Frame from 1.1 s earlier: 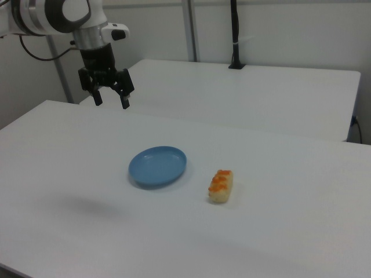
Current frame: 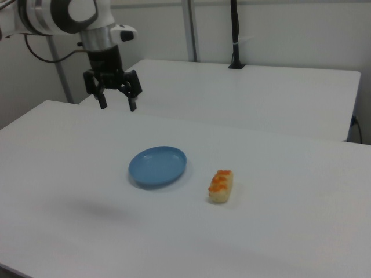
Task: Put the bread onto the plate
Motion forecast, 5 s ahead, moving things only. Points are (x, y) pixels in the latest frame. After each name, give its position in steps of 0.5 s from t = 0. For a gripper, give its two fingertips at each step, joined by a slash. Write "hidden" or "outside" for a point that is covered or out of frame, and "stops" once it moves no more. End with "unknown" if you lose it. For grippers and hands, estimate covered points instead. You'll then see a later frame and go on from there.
toasted bread roll: (221, 186) (221, 186) (221, 186) (221, 186) (221, 186) (222, 184) (220, 176) (219, 168) (198, 164) (175, 161) (154, 158)
gripper: (133, 110)/(106, 109) (177, 127)/(149, 125) (220, 167)/(192, 164) (232, 185)/(205, 183) (235, 191)/(209, 189) (234, 194)/(215, 192) (231, 193)/(219, 191) (227, 178)/(216, 177) (182, 152)/(173, 151) (155, 160)/(146, 159) (159, 165)/(149, 165)

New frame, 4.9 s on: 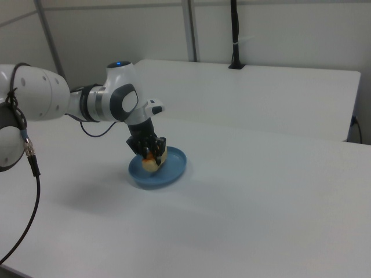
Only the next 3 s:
gripper: (158, 164)/(149, 164) (164, 167)/(148, 166) (165, 152)/(143, 151) (140, 123)/(117, 123) (126, 111)/(102, 109) (125, 113)/(101, 111) (124, 113)/(100, 111)

